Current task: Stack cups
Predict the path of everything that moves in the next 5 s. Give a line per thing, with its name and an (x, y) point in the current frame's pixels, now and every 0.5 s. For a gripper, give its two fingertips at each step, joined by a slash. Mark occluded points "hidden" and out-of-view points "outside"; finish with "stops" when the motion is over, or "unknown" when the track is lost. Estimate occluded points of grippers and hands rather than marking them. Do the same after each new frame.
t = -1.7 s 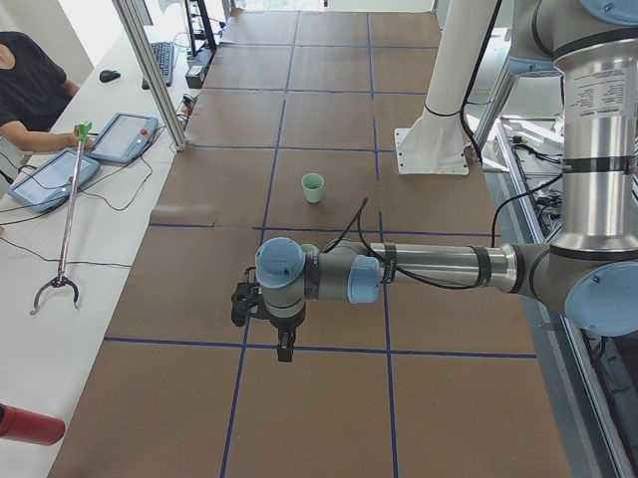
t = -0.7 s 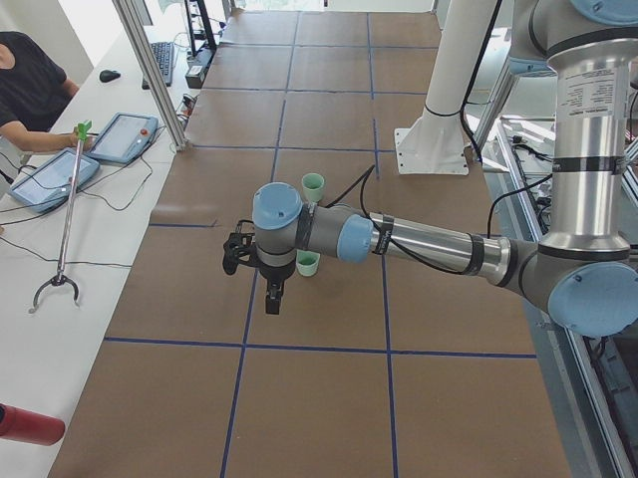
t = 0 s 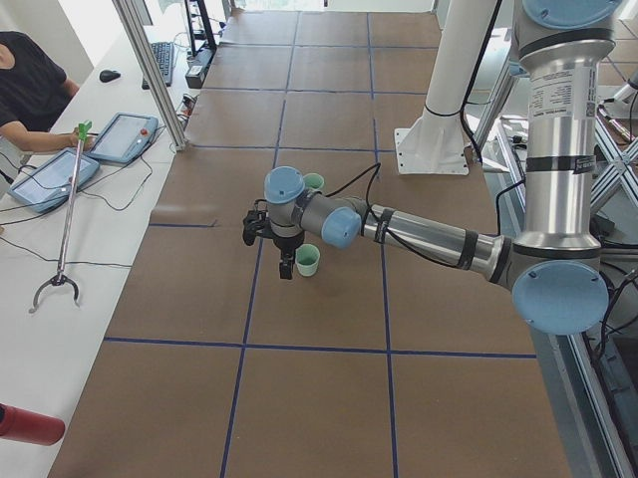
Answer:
light green cup: (308, 260) (308, 260) (308, 260) (306, 254) (299, 238) (291, 222) (290, 205) (296, 189) (302, 172) (306, 165) (309, 168)
robot gripper: (286, 279)/(286, 272) (292, 280)/(293, 268) (299, 280)/(300, 265) (301, 274)/(303, 257) (295, 253)/(296, 239) (289, 232)/(290, 222) (288, 212)/(289, 205) (295, 196)/(295, 188) (302, 179)/(302, 172) (307, 171)/(306, 164) (310, 174)/(309, 167)

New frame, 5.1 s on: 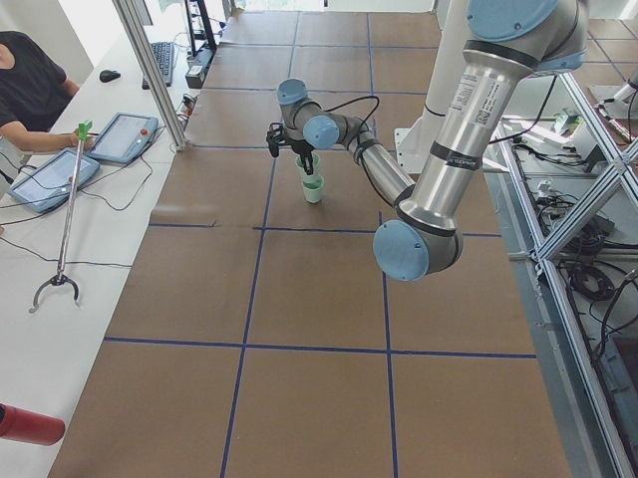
light green cup: (309, 168) (311, 176) (313, 183) stops
robot gripper: (310, 174)/(309, 167) (311, 177)/(310, 170) (313, 180)/(312, 173) (302, 181)/(301, 175) (289, 198)/(290, 192) (279, 258)/(280, 252) (268, 318)/(271, 311) (264, 361)/(268, 354) (271, 368)/(275, 360) stops

